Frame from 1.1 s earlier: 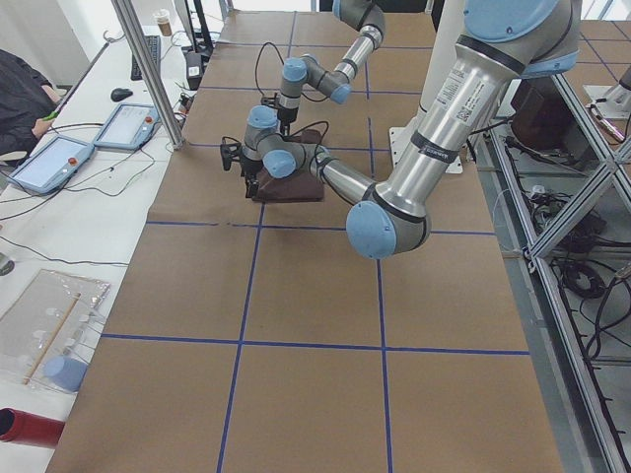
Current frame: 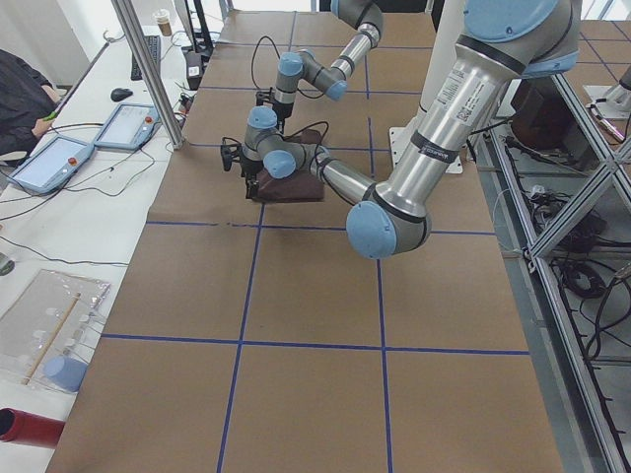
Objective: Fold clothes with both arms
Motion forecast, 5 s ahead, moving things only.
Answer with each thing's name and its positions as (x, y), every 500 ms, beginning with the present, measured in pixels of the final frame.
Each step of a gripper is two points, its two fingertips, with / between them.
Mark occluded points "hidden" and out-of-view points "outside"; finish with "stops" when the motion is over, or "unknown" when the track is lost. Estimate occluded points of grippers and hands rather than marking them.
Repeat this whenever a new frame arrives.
robot's left gripper: (248, 198)/(244, 178) (248, 198)/(244, 178) (248, 197)/(244, 178) (248, 197)/(244, 178) (248, 197)/(244, 178) (248, 197)/(244, 177) (248, 197)/(244, 177) (248, 197)/(244, 177) (248, 197)/(244, 177) (246, 197)/(243, 177) (217, 210)/(222, 188)
robot's right gripper: (276, 142)/(276, 142) (274, 140)/(274, 140) (277, 144)/(277, 140) (280, 146)/(280, 142) (282, 147)/(282, 143) (284, 149)/(284, 145) (283, 147)/(283, 146) (278, 143)/(278, 142) (266, 134)/(266, 134) (259, 129)/(260, 122) (255, 85)/(255, 73)

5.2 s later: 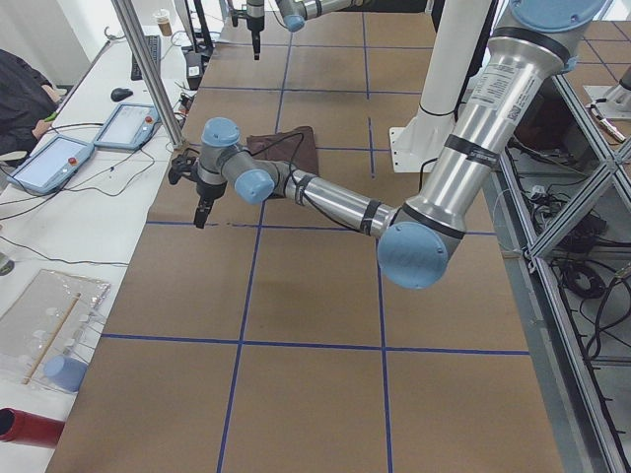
robot's left gripper: (199, 229)/(209, 206) (176, 295)/(200, 269) (205, 329)/(229, 301) (234, 346)/(252, 314) (248, 342)/(263, 308) (248, 342)/(264, 309) (248, 343)/(264, 310) (249, 344)/(264, 310) (251, 347)/(264, 313) (252, 348)/(264, 313) (255, 343)/(266, 308)
robot's right gripper: (258, 60)/(257, 50) (278, 14)/(275, 6) (298, 5)/outside (310, 8)/(308, 1) outside (316, 4)/outside stops

